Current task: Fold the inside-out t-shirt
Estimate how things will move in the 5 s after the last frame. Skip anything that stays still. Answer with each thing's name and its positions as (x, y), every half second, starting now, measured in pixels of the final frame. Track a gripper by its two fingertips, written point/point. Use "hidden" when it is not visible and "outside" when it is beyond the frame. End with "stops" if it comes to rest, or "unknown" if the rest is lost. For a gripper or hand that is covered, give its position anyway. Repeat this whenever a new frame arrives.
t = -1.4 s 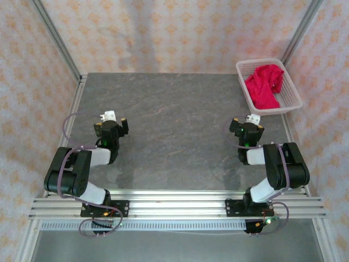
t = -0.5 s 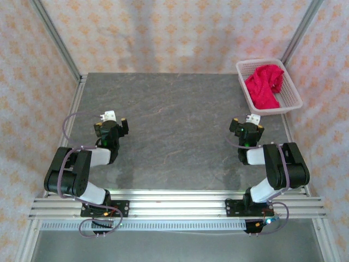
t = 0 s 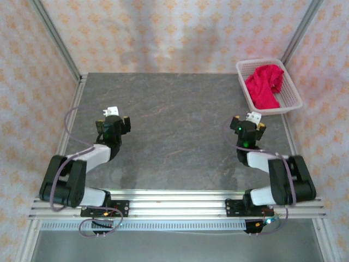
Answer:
red t-shirt: (264, 86) (264, 86) (264, 86) (264, 86) (255, 83) (228, 88) (210, 97) (204, 105) (202, 108) (200, 109) (194, 110)
robot's left gripper: (103, 120)/(123, 118) (105, 122)/(125, 118) (95, 130)/(115, 122) (97, 132)/(117, 124) (100, 130)/(119, 122) (103, 129)/(122, 122) (118, 128)/(134, 123) (164, 134)/(178, 134) (181, 129)/(184, 129) (176, 124)/(176, 124) (142, 116)/(142, 116)
robot's right gripper: (240, 117)/(259, 123) (256, 80)/(270, 94) (258, 89)/(266, 99) (266, 81)/(266, 82) (275, 42)/(275, 42) (235, 32)/(235, 32) (174, 69)/(186, 76) (214, 101)/(227, 108) (217, 121)/(227, 126) (210, 120)/(215, 123) (222, 94)/(222, 94)

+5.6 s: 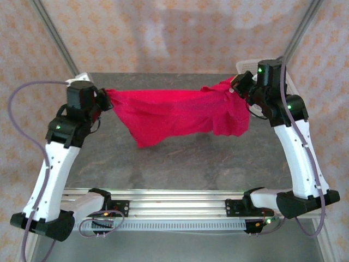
red t-shirt: (182, 111) (181, 113) (180, 116) (179, 117) (178, 116) (178, 116) (164, 103) (186, 98) (180, 112) (177, 124) (178, 134)
robot's left gripper: (103, 94)/(103, 94) (120, 99)/(120, 99) (116, 106)/(127, 102) (121, 121)/(130, 118) (124, 119)/(124, 119) (123, 115)/(123, 114) (107, 85)/(107, 85) (74, 64)/(74, 64) (77, 55)/(77, 55) (103, 89)/(117, 81) (131, 113)/(143, 107)
robot's right gripper: (235, 81)/(235, 81) (223, 87)/(226, 91) (220, 105)/(230, 113) (224, 136)/(233, 143) (222, 135)/(232, 142) (226, 141)/(227, 141) (240, 89)/(240, 89) (294, 63)/(294, 63) (298, 46)/(298, 46) (218, 61)/(227, 68) (203, 120)/(214, 125)

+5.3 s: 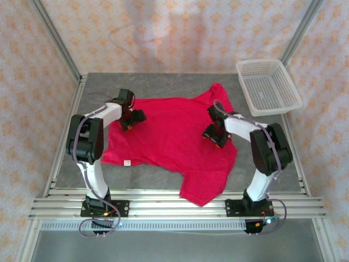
red t-shirt: (178, 140) (182, 137) (187, 134) (191, 132) (189, 135) (188, 142) (188, 142) (180, 135) (176, 131) (175, 129) (174, 115)
robot's left gripper: (131, 127)/(143, 121) (160, 141)/(170, 135) (179, 144)/(189, 140) (175, 113)/(184, 109) (166, 132)/(174, 128) (162, 143)/(171, 140) (165, 106)/(173, 101) (151, 99)/(157, 93) (137, 97)/(144, 90) (152, 127)/(162, 123) (149, 121)/(158, 117)
robot's right gripper: (207, 138)/(217, 144) (178, 90)/(186, 96) (189, 84)/(201, 88) (209, 105)/(213, 107) (207, 102)/(209, 102) (208, 90)/(210, 91) (200, 100)/(202, 101) (206, 102)/(207, 103) (210, 88)/(213, 90) (195, 122)/(201, 125) (201, 113)/(207, 116)

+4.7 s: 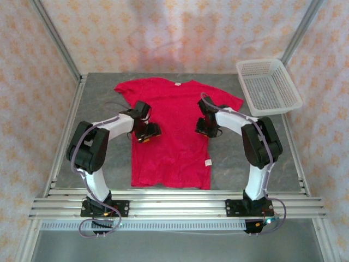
red t-shirt: (174, 128) (174, 111) (174, 110) (174, 110) (174, 110) (174, 110) stops
robot's left gripper: (148, 139)/(159, 135) (150, 115)/(159, 110) (144, 125)/(155, 120) (137, 144)/(148, 140) (136, 143)/(146, 139) (146, 140)/(159, 139) (154, 144)/(164, 148) (151, 153)/(162, 156) (154, 157)/(161, 158) (158, 157)/(158, 157) (173, 123)/(173, 123)
robot's right gripper: (199, 132)/(205, 134) (205, 103)/(210, 106) (201, 131)/(208, 132) (186, 157)/(193, 158) (188, 158)/(188, 158) (186, 143)/(186, 143) (192, 140)/(192, 140) (195, 142)/(195, 142) (195, 143)/(195, 143) (195, 144)/(195, 144) (211, 135)/(212, 135)

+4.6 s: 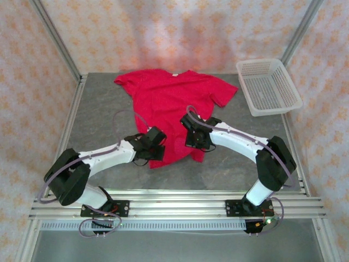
red t-shirt: (174, 109) (176, 107) (177, 105) (177, 100) (176, 95) (171, 97) (170, 98) (171, 99) (171, 99) (173, 98) (178, 102)
robot's left gripper: (159, 153)/(159, 153) (180, 119)/(180, 119) (189, 116)/(189, 116) (184, 112)/(184, 112) (184, 100)/(184, 100) (185, 93)/(185, 93) (155, 101)/(160, 99) (136, 130)/(145, 127) (144, 134)/(150, 131) (147, 108)/(147, 108) (142, 94)/(142, 94)
robot's right gripper: (195, 144)/(195, 144) (213, 129)/(219, 131) (206, 143)/(207, 143) (189, 117)/(189, 117) (170, 97)/(177, 104) (157, 97)/(167, 106) (167, 108)/(167, 108) (171, 109)/(171, 109) (171, 109)/(171, 109) (171, 109)/(171, 109) (175, 109)/(175, 109)

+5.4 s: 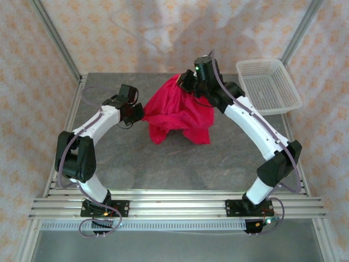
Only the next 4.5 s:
red t-shirt: (181, 111) (176, 130) (174, 133) (173, 133) (175, 120) (177, 115) (177, 123) (178, 130) (180, 129) (182, 129)
robot's left gripper: (140, 116)/(140, 116) (140, 124)/(140, 124) (142, 116)/(142, 116) (141, 118)/(141, 118) (127, 126)/(127, 126) (131, 134)/(135, 131) (174, 125)/(184, 128) (183, 116)/(183, 116) (158, 86)/(158, 85) (165, 109)/(165, 109)
robot's right gripper: (180, 80)/(180, 81) (206, 68)/(206, 68) (188, 103)/(189, 104) (175, 134)/(184, 136) (188, 95)/(188, 95) (200, 114)/(200, 114) (207, 131)/(207, 131) (211, 131)/(211, 131) (223, 131)/(223, 131) (210, 133)/(216, 135)

